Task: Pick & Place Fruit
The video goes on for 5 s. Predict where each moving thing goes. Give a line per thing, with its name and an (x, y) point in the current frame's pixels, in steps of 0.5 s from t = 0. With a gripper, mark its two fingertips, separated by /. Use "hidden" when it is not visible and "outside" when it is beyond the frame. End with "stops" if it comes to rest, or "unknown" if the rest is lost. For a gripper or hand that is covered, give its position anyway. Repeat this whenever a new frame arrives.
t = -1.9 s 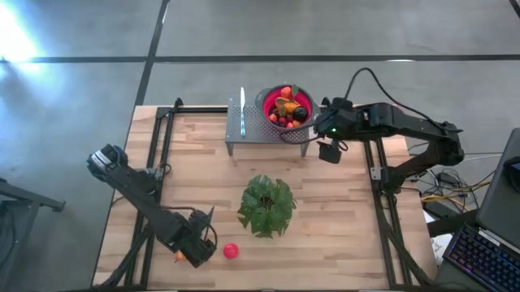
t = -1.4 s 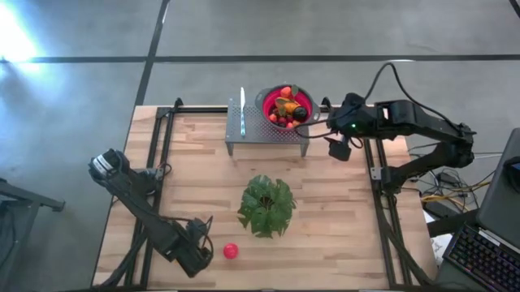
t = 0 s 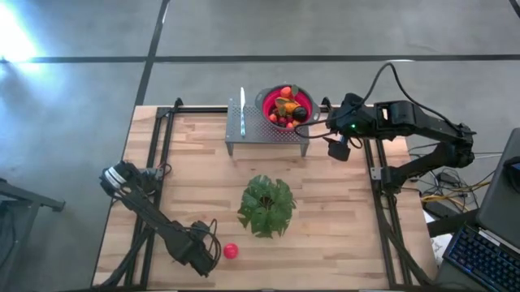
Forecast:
brown kiwi: hidden hidden hidden (211, 194) (216, 171) (231, 155) (245, 143) (260, 132) (274, 128) (280, 119) (277, 104)
robot's left gripper: (183, 240)/(195, 252) (190, 236)/(199, 246) (207, 215)/(215, 226) (213, 185)/(221, 198) (211, 156)/(222, 168) (234, 148)/(243, 161) (255, 139)/(261, 153) (264, 126)/(269, 138) (281, 125)/(284, 137) (285, 118)/(289, 130) (273, 88)/(280, 98)
robot's right gripper: (324, 138)/(331, 116) (324, 138)/(331, 116) (323, 138)/(330, 116) (314, 132)/(322, 111) (305, 139)/(311, 116) (301, 162)/(303, 138) (305, 153)/(310, 130) (312, 140)/(317, 117) (319, 130)/(325, 107) (321, 144)/(324, 120) (316, 136)/(323, 113)

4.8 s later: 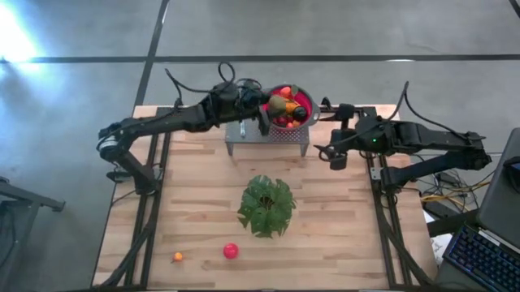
robot's left gripper: (279, 98)/(285, 109) (276, 95)/(282, 104) (276, 96)/(282, 105) (273, 94)/(281, 108) (244, 123)/(250, 141) (213, 182)/(220, 202) (191, 221)/(199, 240) (180, 240)/(189, 256) (172, 244)/(182, 259) (173, 250)/(182, 265) (170, 248)/(179, 263)
robot's right gripper: (314, 146)/(317, 122) (321, 131)/(330, 109) (325, 131)/(334, 108) (325, 131)/(333, 108) (328, 126)/(339, 104) stops

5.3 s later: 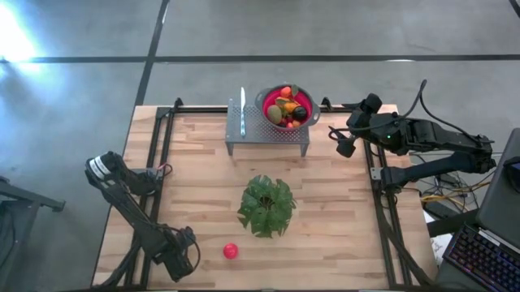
robot's left gripper: (171, 249)/(179, 263) (174, 250)/(180, 260) (174, 253)/(178, 259) (175, 249)/(178, 255) (191, 223)/(195, 230) (204, 194)/(208, 200) (232, 157)/(236, 164) (266, 125)/(269, 133) (269, 96)/(274, 102) stops
robot's right gripper: (329, 126)/(341, 106) (329, 126)/(341, 106) (329, 126)/(341, 106) (329, 126)/(341, 106) (329, 127)/(341, 106) (330, 128)/(342, 107) (330, 128)/(342, 107) (337, 120)/(351, 101) stops

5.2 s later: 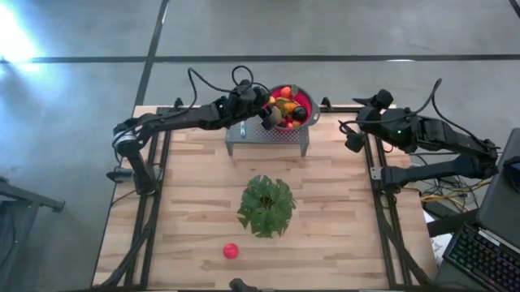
robot's left gripper: (269, 94)/(274, 102) (265, 93)/(272, 103) (246, 112)/(252, 124) (230, 169)/(233, 184) (231, 220)/(231, 235) (230, 230)/(230, 250) (230, 242)/(231, 261) (230, 242)/(230, 260) (229, 240)/(228, 257) (232, 243)/(231, 261) (233, 243)/(232, 258)

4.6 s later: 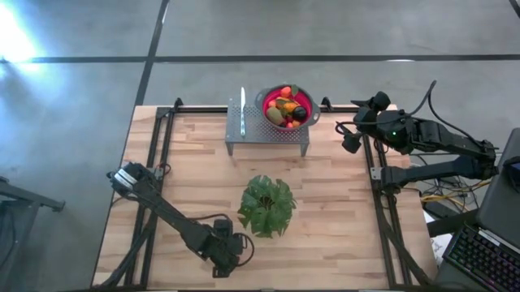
round red fruit: hidden hidden hidden (222, 209) (231, 190) (252, 177) (274, 177) (290, 179) stops
robot's left gripper: (232, 243)/(231, 261) (231, 243)/(230, 258) (219, 230)/(220, 245) (225, 198)/(229, 214) (235, 181)/(236, 198) (258, 168)/(255, 183) (287, 172)/(282, 187) (299, 174)/(294, 188) stops
robot's right gripper: (336, 122)/(350, 103) (336, 122)/(350, 103) (335, 122)/(348, 103) (316, 138)/(324, 117) (298, 169)/(305, 147) (284, 190)/(290, 169) (283, 192)/(288, 171) (282, 193)/(288, 172) (281, 189)/(288, 169) (283, 184)/(287, 171) (283, 185)/(288, 170)

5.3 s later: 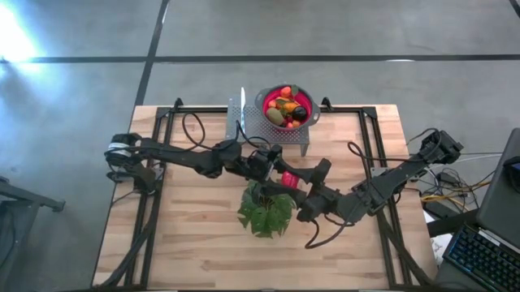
round red fruit: (290, 179) (291, 179) (294, 145) (298, 110) (298, 98) (291, 103) (287, 108) stops
robot's left gripper: (299, 175)/(294, 190) (299, 174)/(292, 196) (276, 150)/(277, 174) (267, 142)/(271, 167) (261, 143)/(265, 167) (255, 154)/(257, 179) (248, 157)/(249, 182) (248, 157)/(250, 182) (247, 161)/(247, 186) (229, 157)/(230, 176) (223, 165)/(223, 167)
robot's right gripper: (283, 184)/(288, 170) (283, 183)/(288, 169) (289, 155)/(297, 141) (290, 112)/(298, 98) (289, 103)/(296, 90) (283, 106)/(289, 94) (282, 112)/(289, 99) (279, 108)/(286, 91) (289, 116)/(293, 103) (310, 129)/(311, 125) (319, 143)/(319, 143)

